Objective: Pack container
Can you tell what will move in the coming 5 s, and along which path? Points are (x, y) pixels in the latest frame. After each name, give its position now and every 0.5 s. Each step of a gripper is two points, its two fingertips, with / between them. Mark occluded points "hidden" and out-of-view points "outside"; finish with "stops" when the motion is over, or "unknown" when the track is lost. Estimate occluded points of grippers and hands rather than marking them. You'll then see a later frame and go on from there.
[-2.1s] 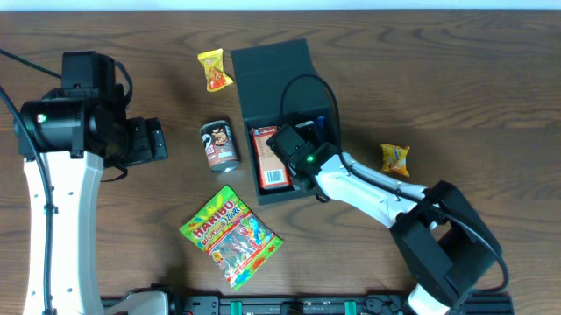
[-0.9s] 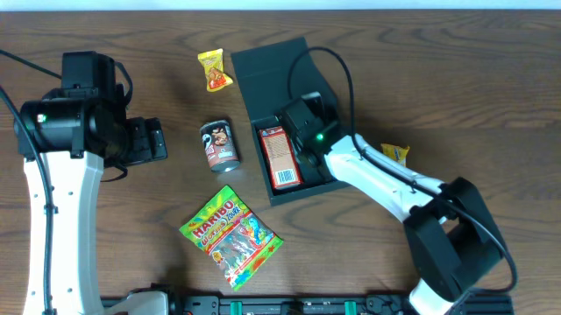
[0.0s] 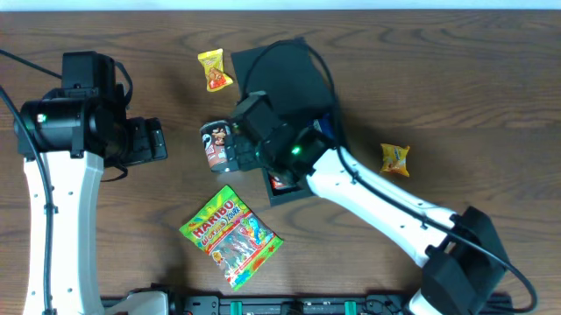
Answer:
small Pringles can: (220, 146) (220, 146) (220, 146) (220, 146) (220, 146) (220, 147) (219, 147) hidden hidden hidden (299, 151)
robot's right gripper: (228, 147)/(267, 138) (207, 132)/(252, 123) (200, 149)/(240, 135) (199, 158)/(236, 143) (199, 153)/(233, 139) (201, 152)/(234, 137) (204, 153)/(233, 140) (207, 152)/(232, 141) (221, 131)/(247, 121) (266, 127)/(292, 119) (288, 150)/(311, 141)

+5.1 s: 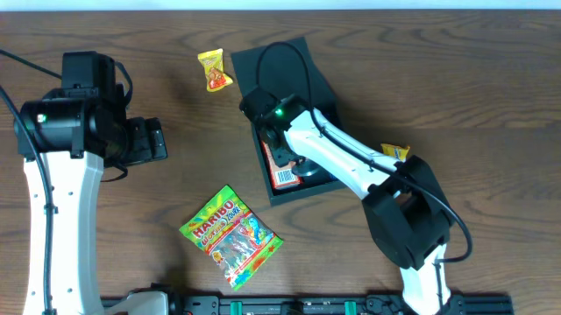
small Pringles can: (299, 151) (307, 158) stops
small yellow snack packet: (395, 159) (395, 159) (395, 159) (395, 159) (395, 159) (395, 159) (395, 159) (395, 159) (396, 159) (395, 159) (376, 142)
robot's right gripper: (291, 154)/(314, 145) (298, 165)/(325, 155) (298, 150)/(324, 142) (358, 134)/(389, 129) (366, 177)/(405, 169) (391, 164)/(433, 162) (387, 166)/(424, 167) (385, 159)/(415, 161) (390, 159)/(406, 161) (390, 159)/(402, 160) (391, 156)/(399, 157)

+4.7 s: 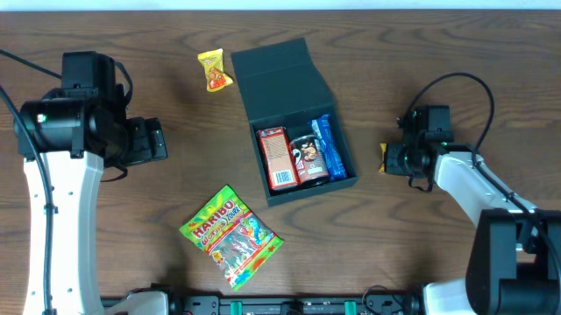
small yellow snack packet: (394, 159) (365, 130) (327, 111) (308, 119) (306, 125) (304, 131) (303, 135) stops
robot's right gripper: (389, 160)/(400, 162) (385, 139)/(394, 140) (323, 111)/(333, 106) (311, 126)/(316, 118) (311, 121)/(315, 113) (309, 126)/(309, 120) (307, 130)/(306, 122) (306, 138)/(301, 115) (301, 96)/(301, 95) (298, 95)/(298, 95) (345, 80)/(345, 80)

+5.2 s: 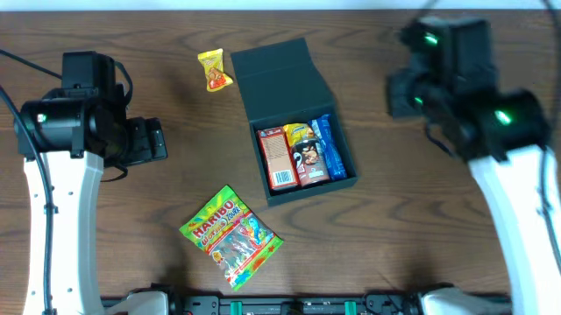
green Haribo bag: (231, 237) (231, 237) (231, 237) (231, 237) (231, 237) (231, 237) (231, 237) (233, 232) (235, 223) (243, 186) (273, 147)
robot's left gripper: (103, 157)/(154, 147) (100, 146)/(152, 136) (125, 140)/(169, 128) (172, 176)/(217, 154) (203, 227)/(237, 199) (211, 255)/(242, 229) (215, 256)/(246, 231) (219, 249)/(246, 226) (232, 234)/(238, 229) (238, 186)/(244, 185) (267, 143)/(271, 143)
robot's right gripper: (398, 80)/(399, 80) (435, 132)/(487, 147) (470, 141)/(513, 173) stops

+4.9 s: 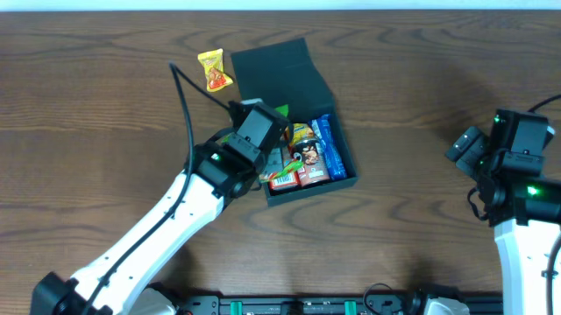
green Haribo bag: (266, 148) (288, 147) (294, 150) (295, 151) (292, 155) (284, 160) (285, 161) (286, 163) stops
robot's left gripper: (261, 147)/(266, 147) (279, 154)/(289, 152) (285, 140)/(303, 136) (282, 133)/(283, 133) (283, 147)/(284, 147) (269, 145)/(270, 145) (265, 138)/(266, 138) (287, 141)/(288, 141) (299, 144)/(300, 144) (307, 167)/(308, 166) (292, 194)/(292, 194)

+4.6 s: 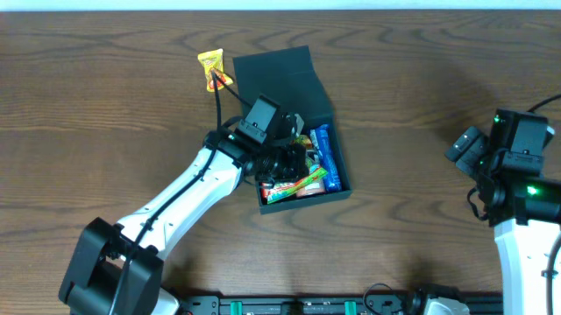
robot's left gripper: (306, 172)/(307, 172) (289, 195)/(290, 194) (287, 192)/(288, 192) (243, 156)/(243, 155) (243, 139)/(244, 138) (259, 138)/(260, 138) (239, 139)/(258, 149) (248, 148)/(263, 169) (242, 148)/(257, 167) (257, 157)/(257, 157) (267, 140)/(267, 140)

